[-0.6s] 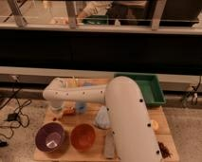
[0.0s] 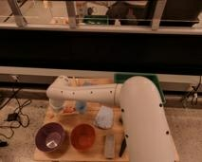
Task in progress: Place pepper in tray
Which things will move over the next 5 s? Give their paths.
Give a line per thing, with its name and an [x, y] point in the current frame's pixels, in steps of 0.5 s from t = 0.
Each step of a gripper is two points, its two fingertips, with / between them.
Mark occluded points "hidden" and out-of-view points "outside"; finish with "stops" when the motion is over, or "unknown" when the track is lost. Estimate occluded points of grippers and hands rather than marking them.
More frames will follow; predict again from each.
red chili pepper: [63, 111] [63, 108] [63, 103] [67, 96] [73, 89] [86, 83] [93, 82] [95, 81] [96, 81] [98, 81] [109, 82]
robot's right gripper: [54, 114]/[53, 113] [52, 112]/[52, 111] [53, 106]/[52, 105] [57, 97]/[56, 96] [64, 89]/[63, 88] [78, 83]/[77, 81] [86, 80]/[86, 79] [88, 80]/[88, 79] [87, 80]/[87, 79] [89, 80]/[89, 78] [102, 79]/[102, 77]

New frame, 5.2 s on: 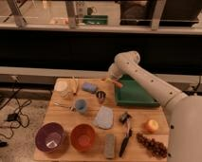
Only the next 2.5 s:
red chili pepper: [113, 82] [121, 82] [130, 84] [133, 85] [133, 85] [130, 90]
robot's right gripper: [106, 79]/[106, 78] [114, 77]/[114, 76] [122, 79]/[123, 78] [126, 80]/[126, 79] [124, 84]/[128, 75] [123, 87]/[129, 72]

